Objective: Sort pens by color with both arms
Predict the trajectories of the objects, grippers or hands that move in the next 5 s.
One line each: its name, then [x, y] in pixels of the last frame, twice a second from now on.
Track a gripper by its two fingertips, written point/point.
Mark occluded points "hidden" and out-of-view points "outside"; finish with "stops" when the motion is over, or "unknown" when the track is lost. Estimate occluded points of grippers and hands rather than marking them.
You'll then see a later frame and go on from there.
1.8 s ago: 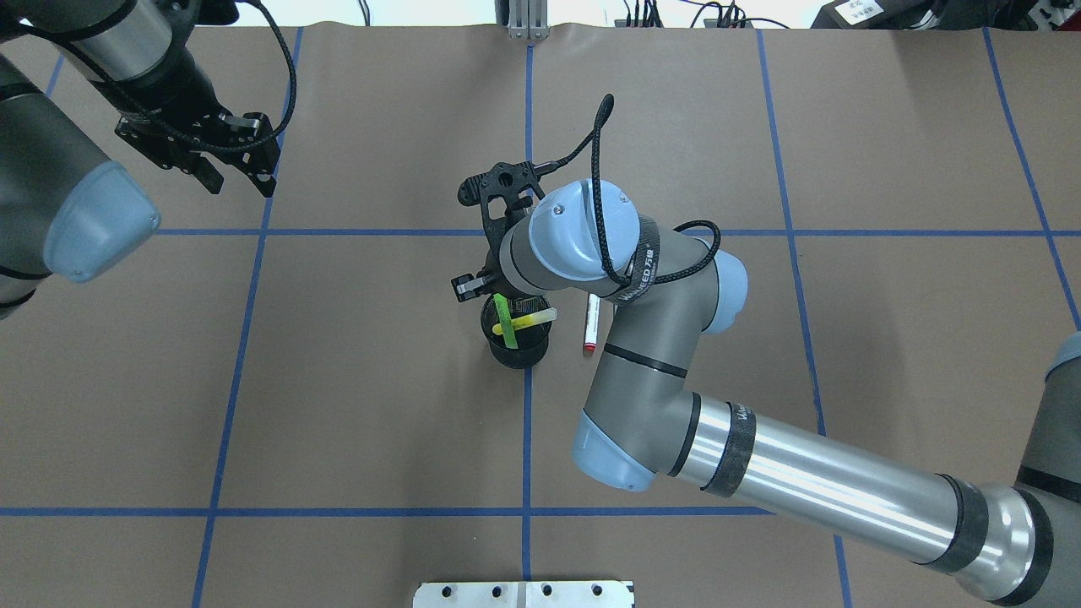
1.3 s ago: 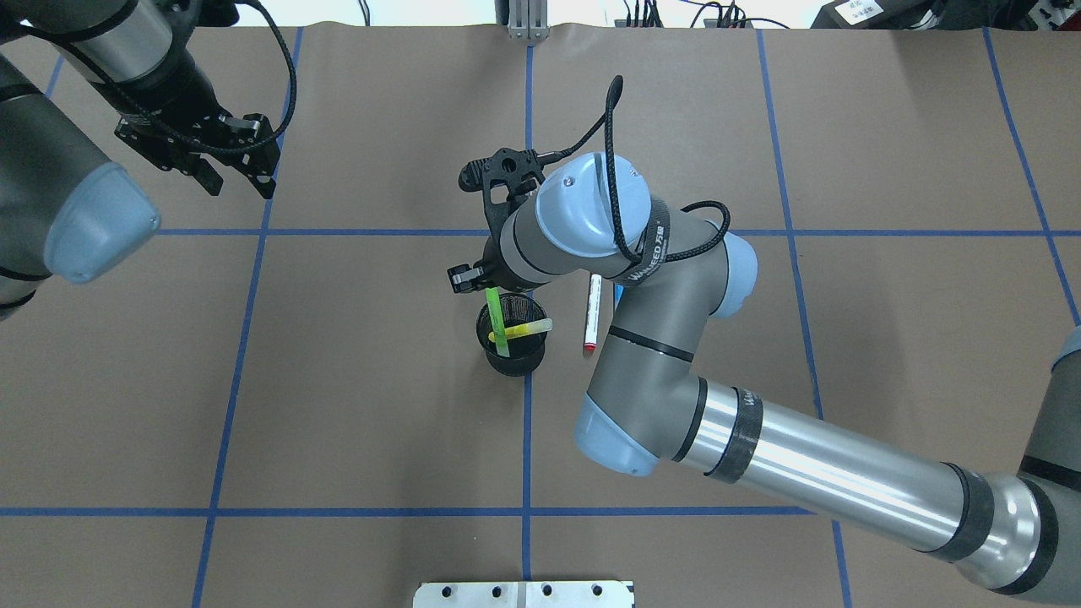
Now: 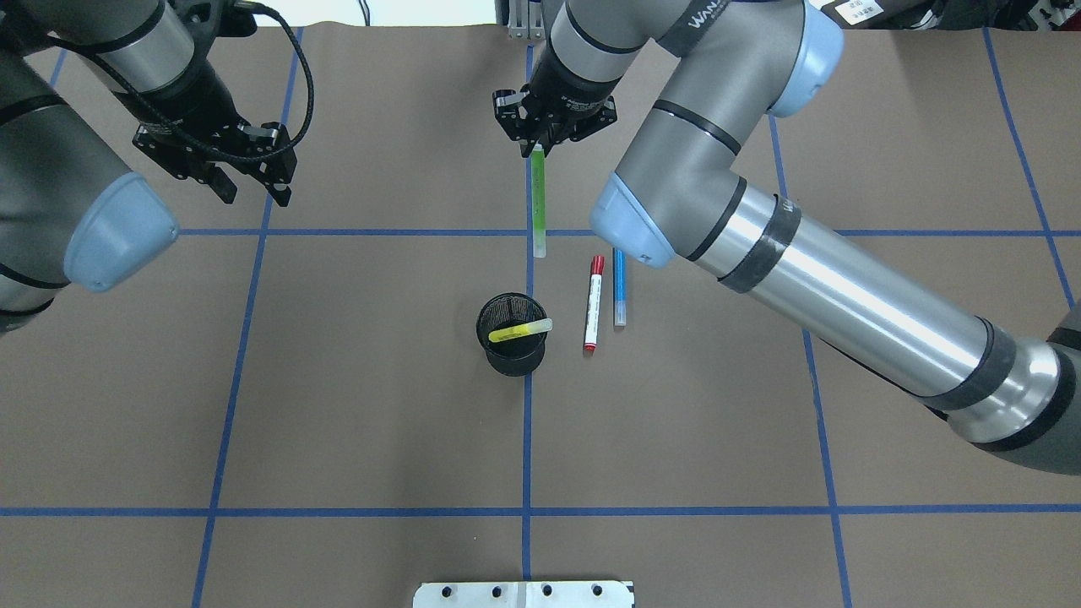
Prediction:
green highlighter pen: [539, 201] [555, 192] [559, 220] [558, 255] [556, 264] [555, 270] stops
robot's left gripper: [236, 198]/[286, 201] [240, 201]/[290, 203] [240, 201]/[291, 203] [240, 201]/[291, 203] [240, 201]/[291, 203] [271, 208]/[325, 207] [358, 232]/[411, 227] [418, 248]/[464, 260] [473, 267]/[515, 284] [503, 292]/[544, 308] [519, 295]/[560, 312]
robot's right gripper: [526, 152]/[540, 152] [546, 142]/[559, 143] [551, 176]/[563, 176] [548, 218]/[561, 218] [548, 225]/[560, 224] [545, 172]/[598, 168] [619, 133]/[677, 123] [642, 119]/[700, 109] [650, 115]/[707, 105] stops

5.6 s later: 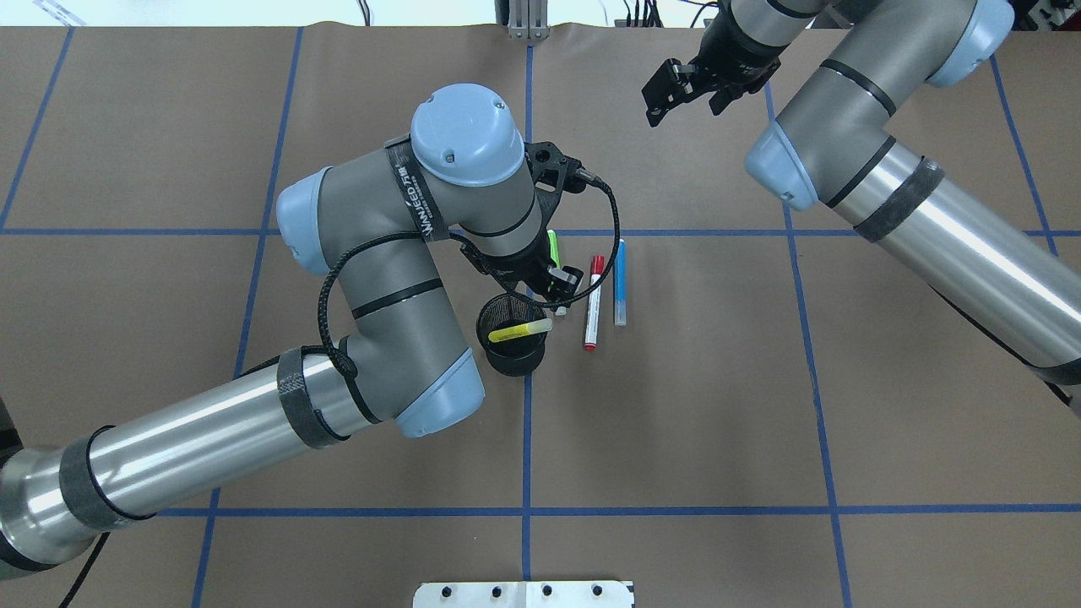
robot's left gripper: [516, 287]/[556, 304] [512, 287]/[552, 303] [514, 286]/[554, 302] [523, 295]/[564, 310] [518, 299]/[559, 314] [514, 299]/[555, 314] [511, 297]/[552, 311] [505, 290]/[547, 304] [513, 307]/[553, 324] [521, 313]/[559, 331] [514, 287]/[553, 304]

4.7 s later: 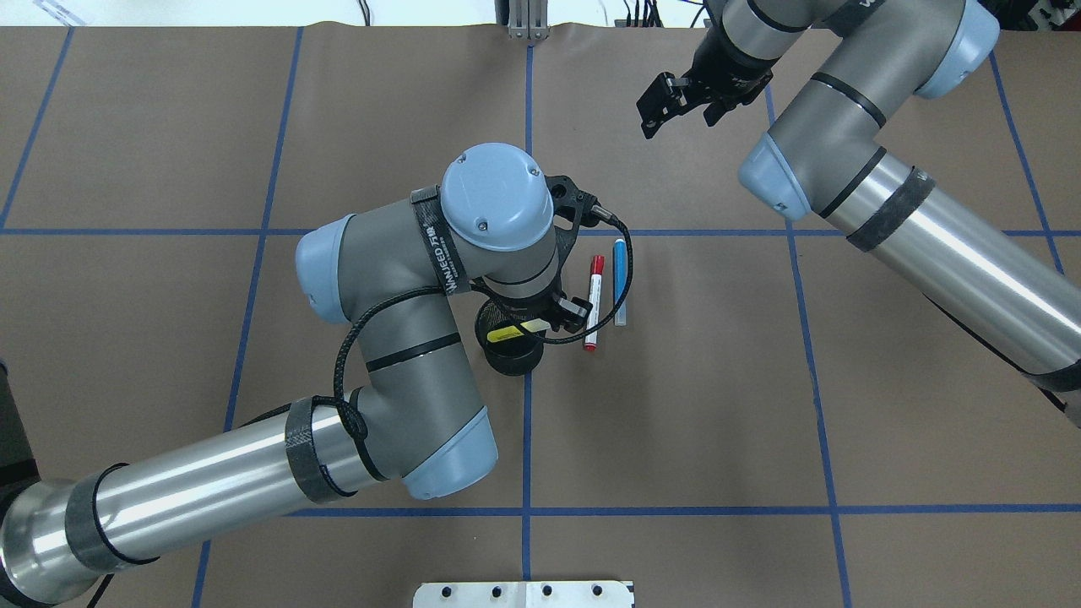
robot's left gripper: [520, 305]/[558, 323] [515, 283]/[554, 299] [524, 314]/[563, 329] [528, 327]/[566, 341] [528, 321]/[566, 334] [527, 315]/[560, 326] [530, 313]/[555, 322] [525, 297]/[547, 305] [516, 295]/[538, 302] stops

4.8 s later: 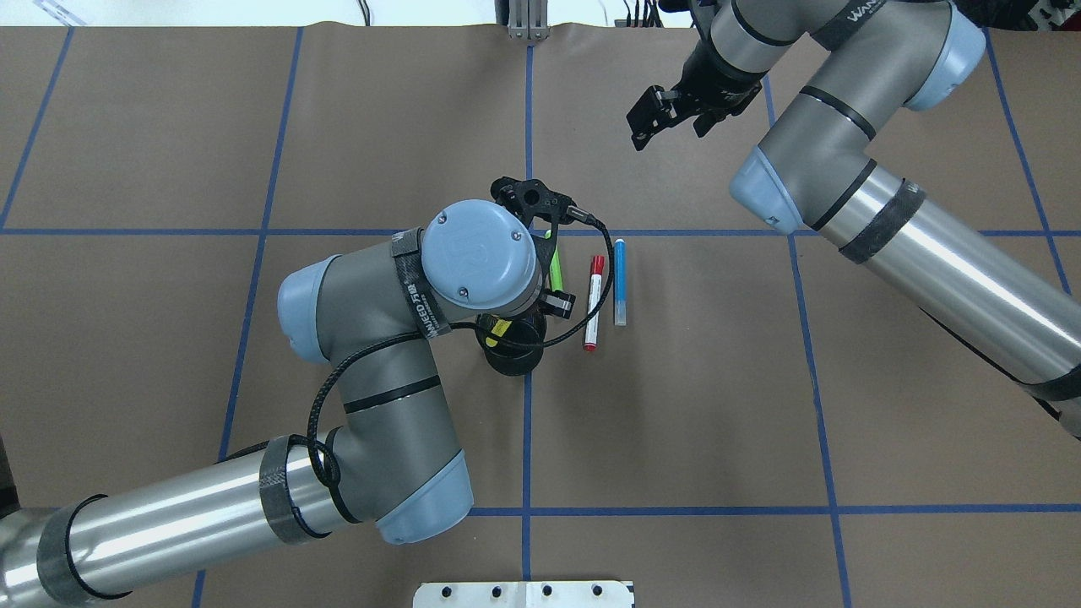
yellow highlighter pen: [505, 321] [505, 321] [513, 320] [509, 298] [505, 276] [499, 243] [503, 185] [502, 168] [502, 194] [507, 229] [511, 240]
robot's left gripper: [516, 294]/[534, 300] [515, 289]/[530, 294] [516, 286]/[527, 290] [516, 286]/[527, 289] [517, 267]/[529, 271] [496, 205]/[509, 208] [500, 141]/[513, 143] [500, 125]/[511, 127] [497, 152]/[509, 154] [503, 186]/[514, 188] [501, 196]/[527, 198]

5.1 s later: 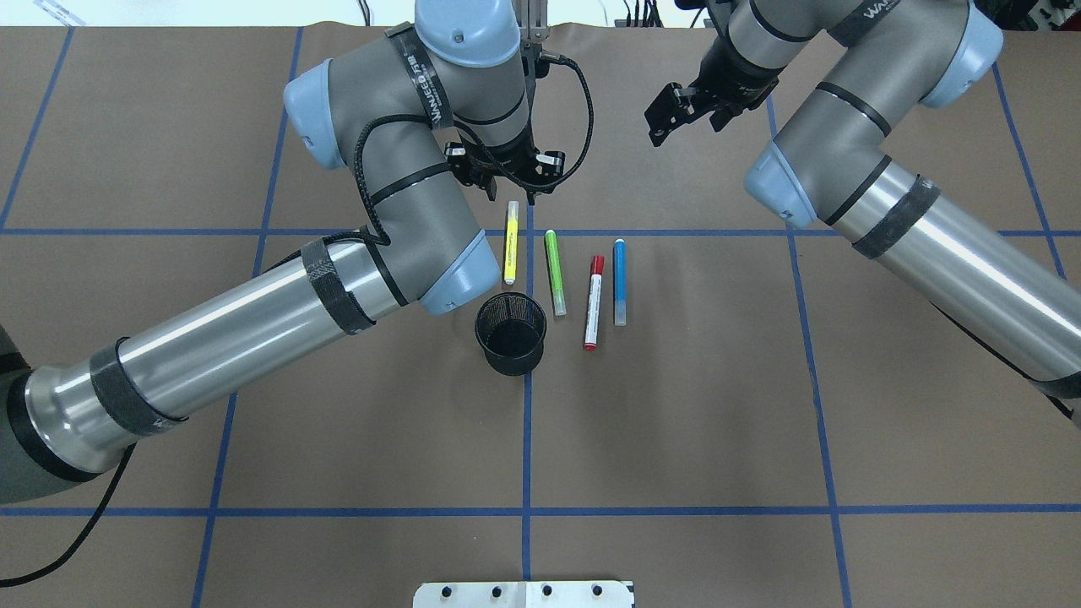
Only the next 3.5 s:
robot's left gripper: [500, 195]/[528, 198] [466, 150]/[518, 152] [308, 46]/[378, 50] outside/[143, 13] outside outside outside outside
robot's right gripper: [655, 142]/[710, 128] [690, 118]/[746, 106] [827, 63]/[882, 52] [943, 49]/[999, 39] [1072, 77]/outside outside outside outside

